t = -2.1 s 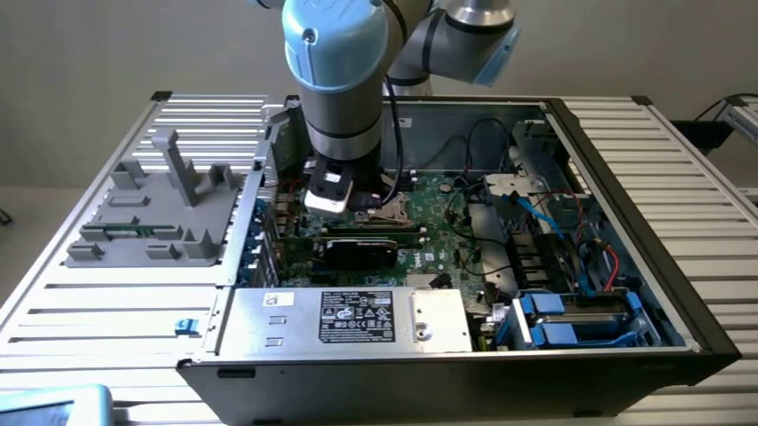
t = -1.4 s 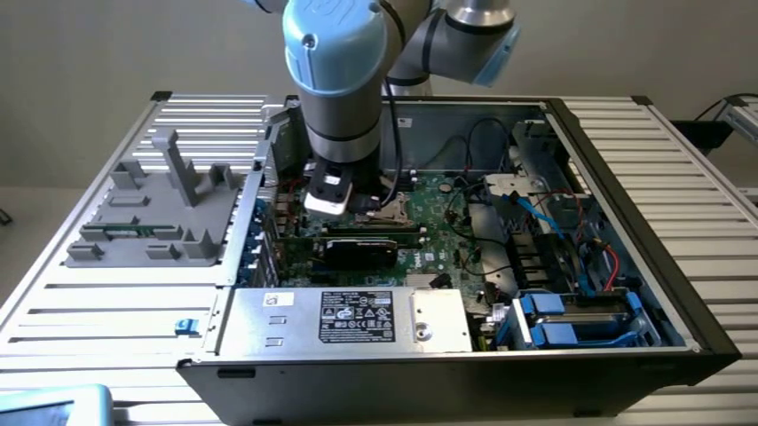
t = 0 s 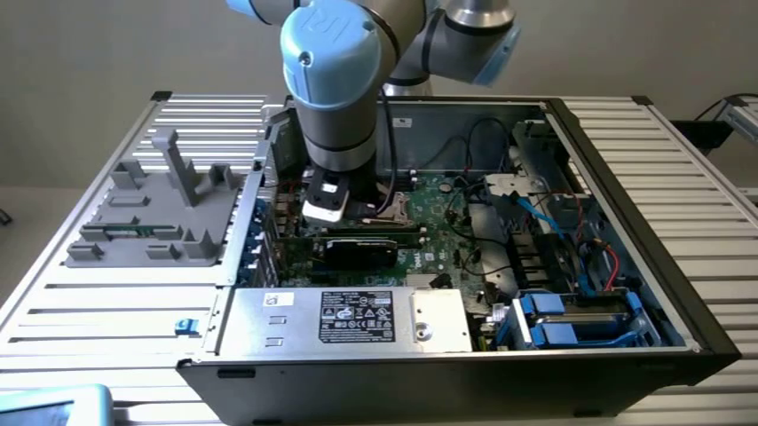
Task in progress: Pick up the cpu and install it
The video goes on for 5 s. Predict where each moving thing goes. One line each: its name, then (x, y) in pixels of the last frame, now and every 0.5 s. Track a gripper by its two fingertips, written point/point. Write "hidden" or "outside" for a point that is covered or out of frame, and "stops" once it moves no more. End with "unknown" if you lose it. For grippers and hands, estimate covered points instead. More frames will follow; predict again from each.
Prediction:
gripper: (351, 213)/(352, 213) (350, 215)/(351, 215) (349, 216)/(350, 216) (349, 215)/(350, 215) (349, 215)/(350, 215) (349, 215)/(350, 215) (348, 211)/(349, 212) (346, 201)/(347, 201) (350, 191)/(351, 191) (356, 190)/(357, 190) (356, 193)/(356, 193)

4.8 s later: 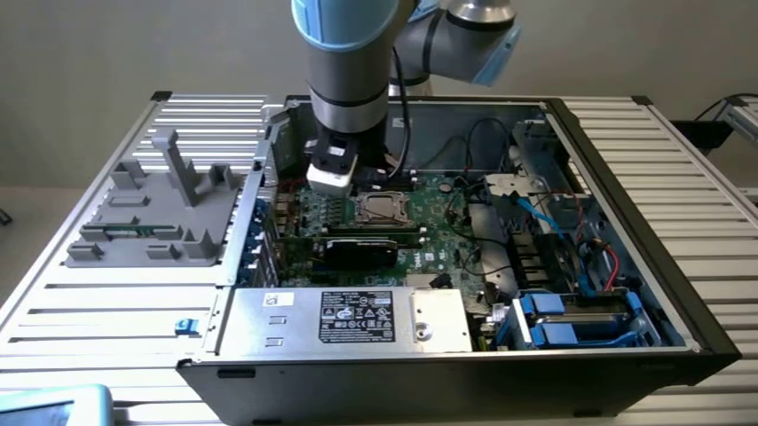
gripper: (355, 191)/(355, 191) (358, 195)/(359, 195) (361, 200)/(362, 200) (361, 204)/(362, 205) (360, 209)/(360, 209) (357, 212)/(358, 212) stops

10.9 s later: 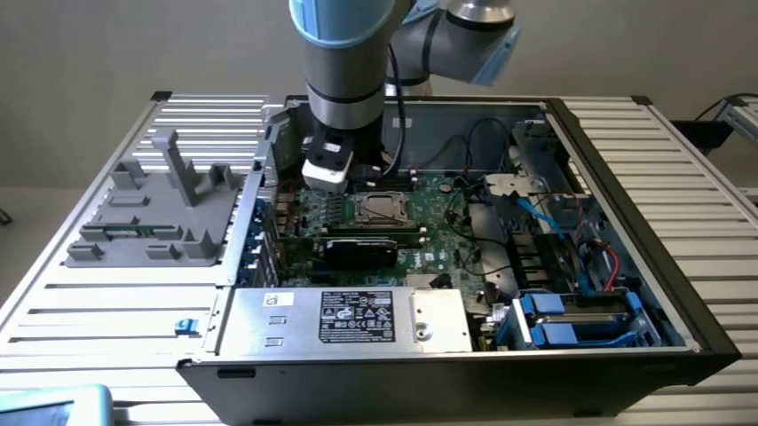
gripper: (351, 189)/(352, 190) (356, 189)/(357, 189) (355, 194)/(356, 194) (360, 198)/(361, 198) (360, 203)/(361, 203) (359, 207)/(360, 207) (356, 211)/(357, 212) (353, 215)/(354, 215) stops

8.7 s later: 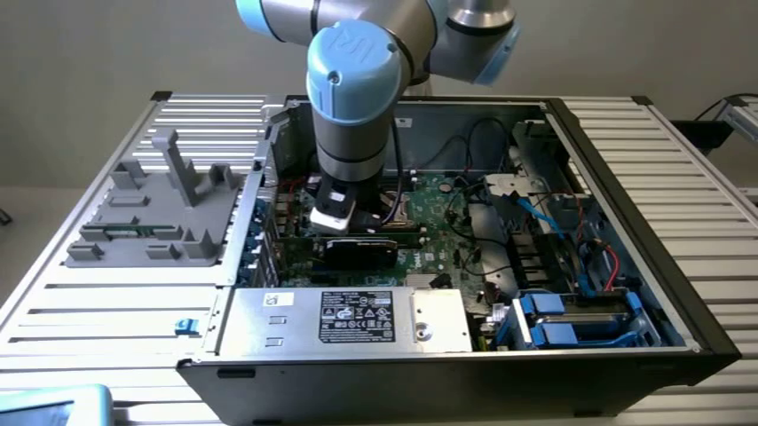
gripper: (350, 220)/(351, 221) (350, 221)/(351, 221) (350, 221)/(351, 221) (349, 221)/(350, 221) (349, 221)/(350, 221) (349, 221)/(349, 221) (348, 221)/(349, 221) (348, 216)/(349, 216) (348, 206)/(349, 206) (348, 196)/(349, 196) (348, 187)/(349, 187)

